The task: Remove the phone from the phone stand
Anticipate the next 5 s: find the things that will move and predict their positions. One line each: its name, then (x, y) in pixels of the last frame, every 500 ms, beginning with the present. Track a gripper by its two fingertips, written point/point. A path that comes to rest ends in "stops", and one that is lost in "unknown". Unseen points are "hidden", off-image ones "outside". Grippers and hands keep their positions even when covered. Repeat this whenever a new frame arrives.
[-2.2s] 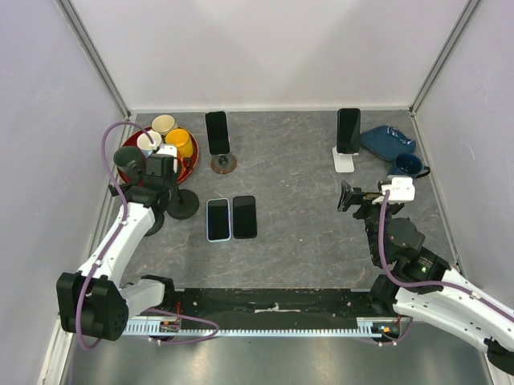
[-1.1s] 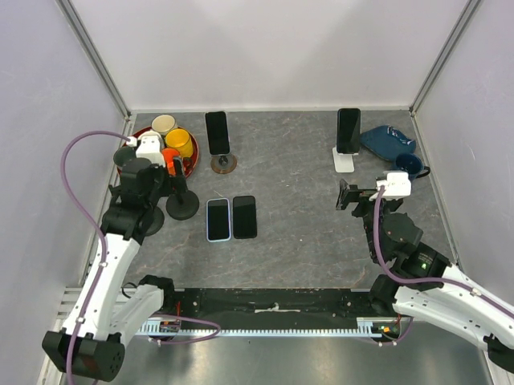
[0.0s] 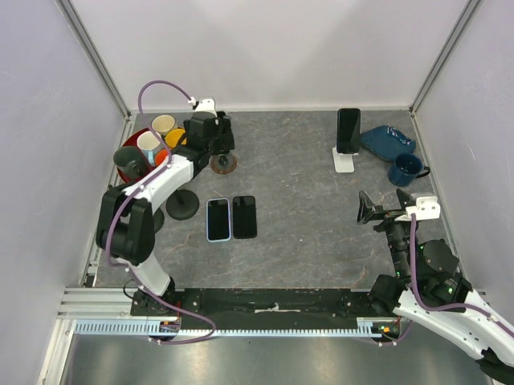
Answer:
black phone with silver edge: (217, 133) (217, 133) (217, 133) (218, 133) (221, 132) (241, 147) (261, 182) (267, 203) (270, 211) (271, 217) (272, 216)
robot's left gripper: (204, 140)/(229, 138) (202, 128)/(227, 124) (205, 130)/(230, 127) (207, 130)/(228, 128) (209, 128)/(231, 126) (230, 135)/(252, 135) (252, 181)/(274, 182) (259, 207)/(281, 206) (262, 211)/(283, 209) stops

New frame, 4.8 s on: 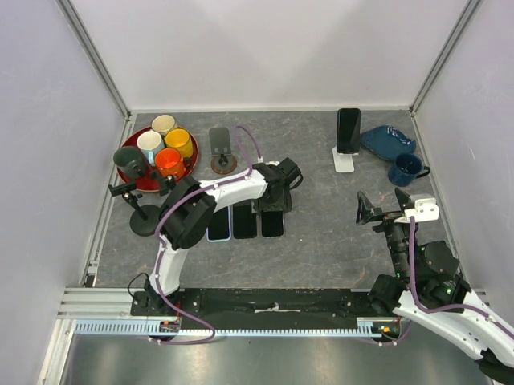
robot's left gripper: (261, 214)/(282, 212) (261, 214)/(283, 212) (262, 213)/(283, 211) (265, 212)/(287, 209) (264, 209)/(289, 206) (245, 168)/(274, 165) (181, 174)/(212, 175) (165, 187)/(196, 190) (159, 183)/(190, 185) (162, 182)/(193, 184) (164, 183)/(194, 184)
robot's right gripper: (358, 191)/(393, 187) (359, 191)/(394, 187) (360, 191)/(395, 187) (361, 191)/(396, 187) (362, 191)/(396, 187) (340, 189)/(374, 182) (314, 166)/(346, 161) (346, 133)/(375, 138) (345, 111)/(372, 114) (336, 112)/(360, 112) (335, 120)/(359, 119)

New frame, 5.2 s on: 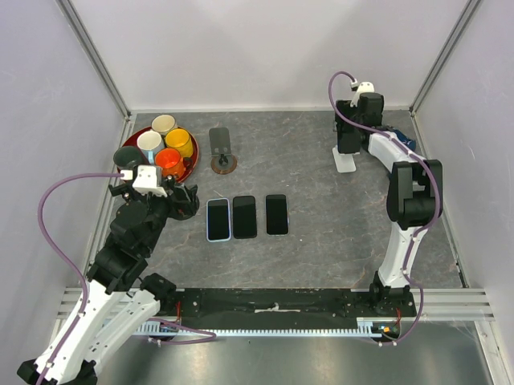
larger black phone: (349, 131) (349, 128) (341, 127) (318, 158) (306, 196) (307, 206) (306, 209) stops
robot's left gripper: (165, 183)/(195, 185) (164, 183)/(195, 185) (164, 183)/(194, 185) (165, 184)/(194, 185) (165, 185)/(195, 186) (165, 185)/(195, 186) (166, 185)/(195, 186) (166, 185)/(195, 186) (166, 185)/(195, 186) (165, 185)/(194, 185) (132, 191)/(162, 184)
robot's right gripper: (336, 122)/(358, 121) (339, 118)/(362, 117) (332, 107)/(355, 106) (299, 146)/(321, 145) (295, 190)/(317, 189) (296, 199)/(317, 198) (294, 201)/(316, 200) (292, 202)/(314, 202) (290, 201)/(315, 202) (295, 185)/(321, 185) (358, 138)/(392, 148)

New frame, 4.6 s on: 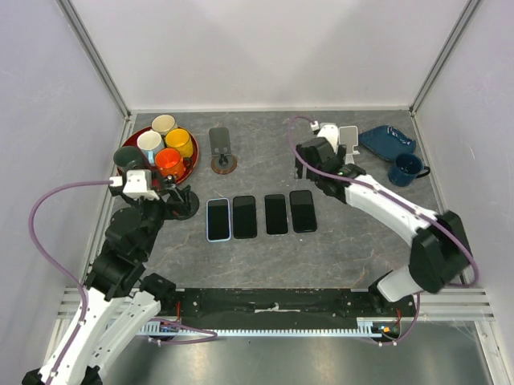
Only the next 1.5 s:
robot's left gripper: (158, 186)/(188, 184) (117, 195)/(147, 187) (92, 204)/(122, 192) (83, 207)/(112, 193)
robot's right gripper: (304, 167)/(332, 167) (381, 143)/(417, 155) (403, 169)/(441, 179) (401, 175)/(437, 185)

